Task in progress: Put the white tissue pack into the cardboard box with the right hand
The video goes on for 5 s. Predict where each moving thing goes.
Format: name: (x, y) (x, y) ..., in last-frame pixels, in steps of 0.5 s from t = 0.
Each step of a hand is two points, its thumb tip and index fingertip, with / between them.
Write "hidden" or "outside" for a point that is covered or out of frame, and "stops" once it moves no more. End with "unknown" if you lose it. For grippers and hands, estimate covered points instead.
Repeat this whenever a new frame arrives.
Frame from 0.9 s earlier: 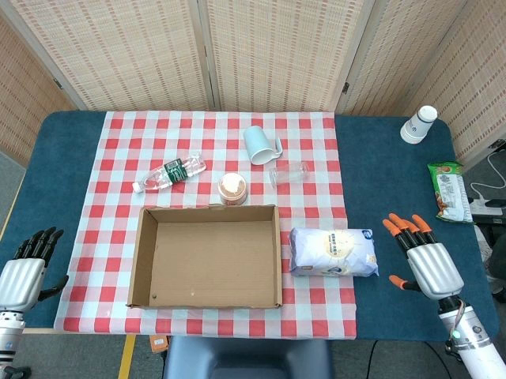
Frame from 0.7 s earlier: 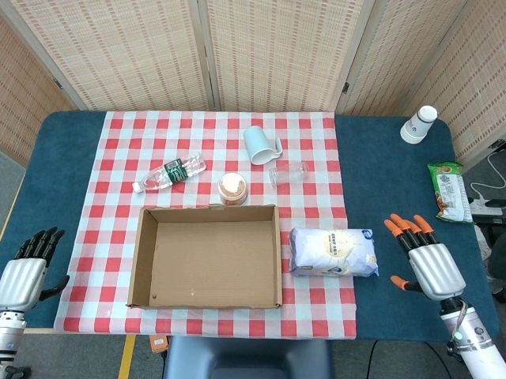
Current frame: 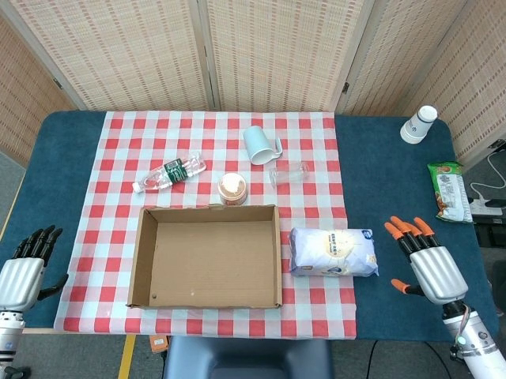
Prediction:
white tissue pack: (333, 252) (333, 252) (333, 252) (333, 253) (332, 252) (333, 252) (327, 239) (277, 233) (216, 244) (202, 250) (206, 259)
right robot hand: (392, 280)/(386, 224) (371, 278)/(357, 223) (347, 272)/(330, 219) (340, 270)/(325, 219) (337, 268)/(323, 224) (337, 267)/(325, 231) (333, 258)/(320, 220) (287, 255)/(268, 214) (225, 265)/(203, 226) (207, 267)/(187, 229) (215, 265)/(188, 216)

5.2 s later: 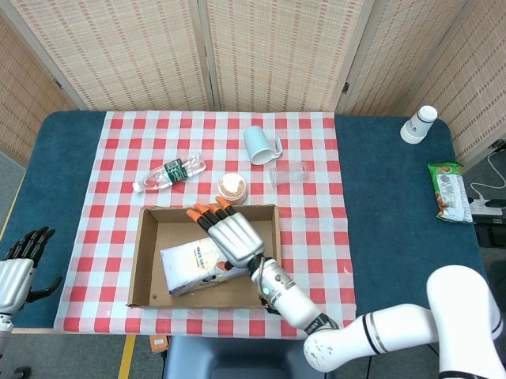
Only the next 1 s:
left robot hand: (61, 277)/(55, 230) (66, 279)/(62, 231) (70, 280)/(66, 235)
right robot hand: (218, 265)/(188, 211) (331, 242)/(319, 181) (407, 266)/(406, 208)

